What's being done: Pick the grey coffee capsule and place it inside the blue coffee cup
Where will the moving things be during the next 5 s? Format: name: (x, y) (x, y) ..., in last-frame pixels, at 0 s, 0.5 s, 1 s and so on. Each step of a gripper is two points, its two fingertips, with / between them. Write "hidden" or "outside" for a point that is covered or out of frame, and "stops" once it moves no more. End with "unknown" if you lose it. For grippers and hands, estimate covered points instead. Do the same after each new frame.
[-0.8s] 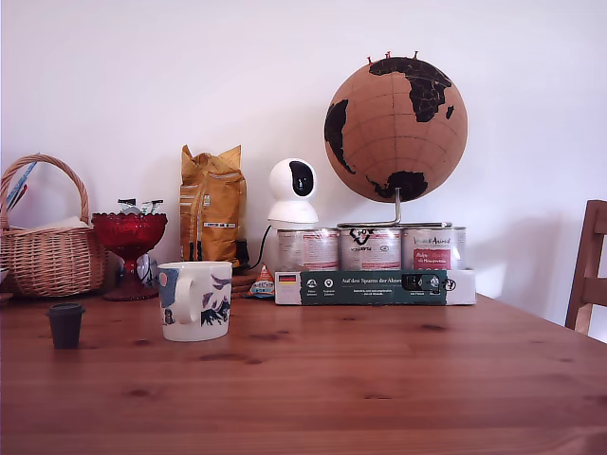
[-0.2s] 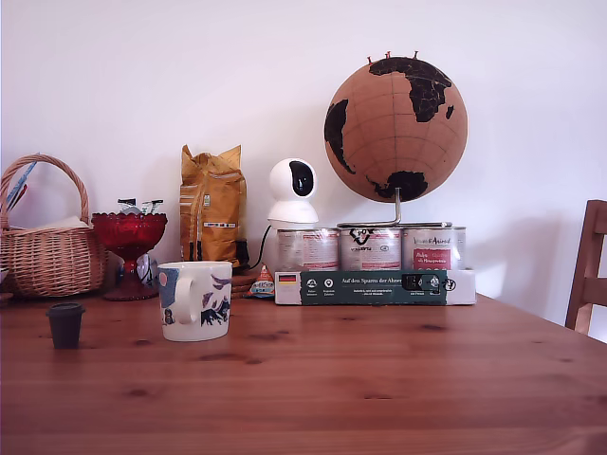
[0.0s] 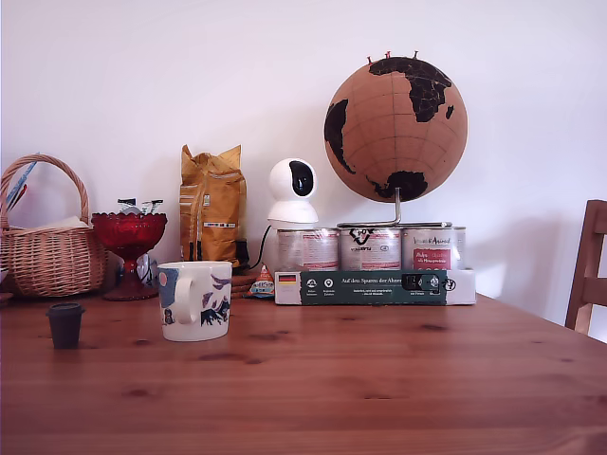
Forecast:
grey coffee capsule: (65, 325) (65, 325) (65, 325) (65, 325) (65, 325) (65, 325) (70, 305) (96, 174) (152, 183) (180, 208) hidden
black robot gripper: outside outside outside outside (29, 298)/(53, 292) (76, 320)/(87, 313) (96, 307)/(98, 302) (117, 176)/(120, 173) (174, 186)/(177, 182) (202, 212)/(205, 209) (210, 236)/(214, 232)

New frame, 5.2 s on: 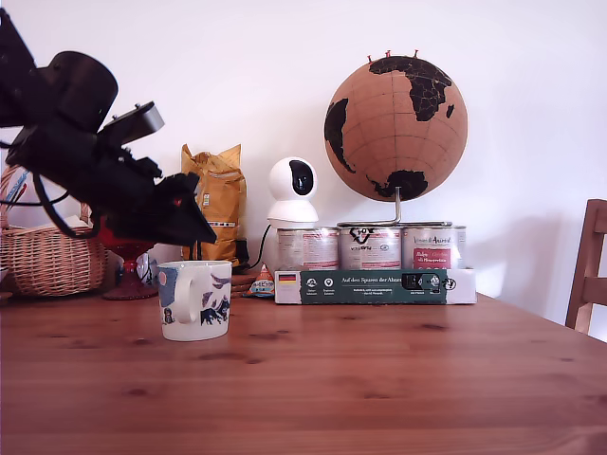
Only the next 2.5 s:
black robot gripper: (213, 242)/(217, 237) (165, 138)/(170, 134) outside outside outside outside

